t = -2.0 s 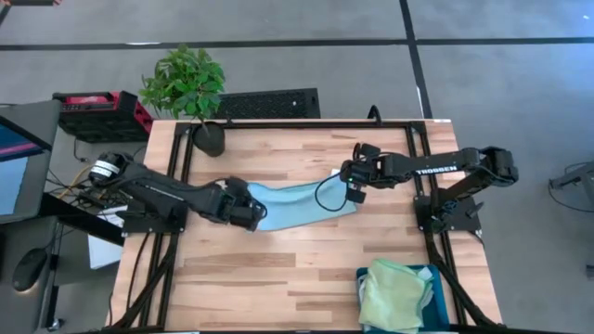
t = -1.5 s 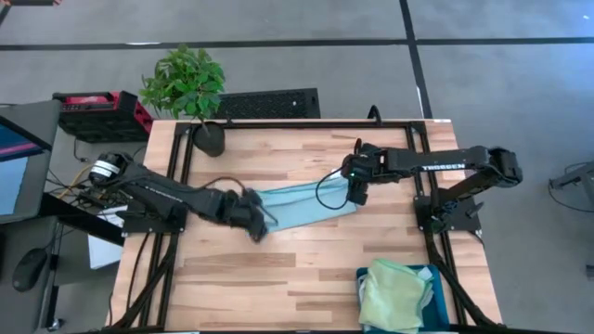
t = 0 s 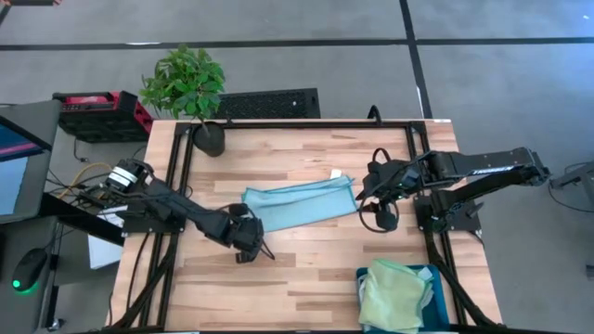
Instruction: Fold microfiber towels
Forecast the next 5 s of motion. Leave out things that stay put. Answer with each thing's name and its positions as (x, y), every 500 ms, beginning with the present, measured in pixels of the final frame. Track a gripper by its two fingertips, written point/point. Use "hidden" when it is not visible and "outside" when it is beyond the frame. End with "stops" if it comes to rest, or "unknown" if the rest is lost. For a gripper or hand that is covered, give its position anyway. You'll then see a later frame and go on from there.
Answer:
light blue microfiber towel: (300, 203) (303, 203) (311, 201) (321, 197) (328, 192) stops
robot's left gripper: (251, 228)/(252, 236) (250, 229)/(250, 229) (270, 222)/(270, 222) (310, 194)/(310, 194) (347, 181)/(347, 181) (350, 184)/(350, 186) (337, 187)/(339, 195) (324, 186)/(325, 194) (316, 186)/(319, 195) (314, 192)/(317, 201) (312, 192)/(315, 201)
robot's right gripper: (358, 211)/(356, 200) (358, 211)/(356, 200) (364, 207)/(362, 196) (365, 207)/(363, 195) (366, 207)/(364, 196) (366, 208)/(365, 196) (377, 209)/(374, 197) (372, 218)/(368, 207) (359, 211)/(356, 199) (354, 211)/(349, 199) (350, 210)/(345, 198)

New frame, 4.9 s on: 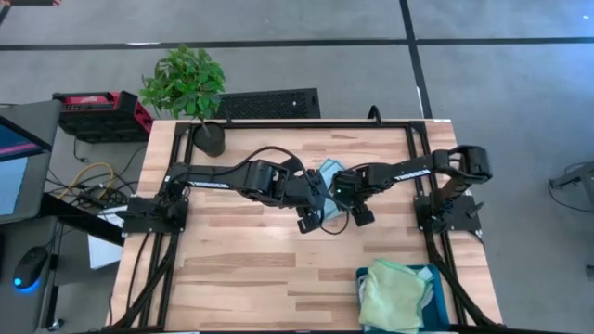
light blue microfiber towel: (329, 190) (334, 198) (338, 205) (346, 217) (367, 246) (388, 275) (390, 280) (393, 286) (395, 292) stops
robot's left gripper: (312, 192)/(316, 201) (312, 194)/(315, 202) (310, 201)/(313, 210) (308, 214)/(311, 223) (307, 219)/(310, 229) (307, 219)/(310, 229) (307, 220)/(310, 229) (307, 221)/(309, 230) (305, 229)/(307, 238) (290, 225)/(290, 225) (261, 191)/(261, 191)
robot's right gripper: (351, 211)/(346, 199) (348, 205)/(346, 197) (349, 206)/(349, 205) (369, 227)/(368, 227) (395, 260)/(395, 260) (410, 291)/(410, 291) (416, 314)/(416, 314) (416, 324)/(414, 320) (422, 330)/(417, 317) (412, 294)/(411, 293) (403, 218)/(402, 217)

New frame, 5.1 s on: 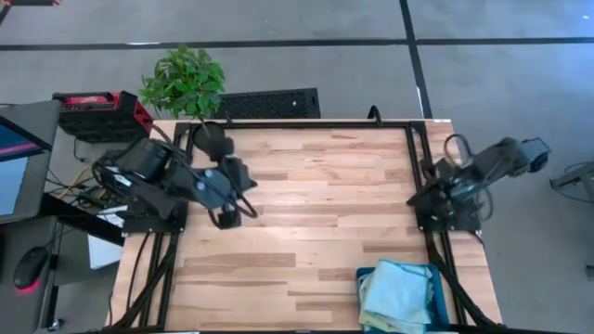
robot's left gripper: (257, 186)/(257, 186) (237, 170)/(237, 170) (228, 173)/(228, 173) (223, 178)/(223, 178) (226, 185)/(226, 185) stops
robot's right gripper: (407, 206)/(407, 206) (431, 186)/(431, 186) (417, 194)/(417, 193) (402, 204)/(402, 203) (389, 207)/(388, 206) (375, 206)/(375, 206) (371, 198)/(370, 196) stops

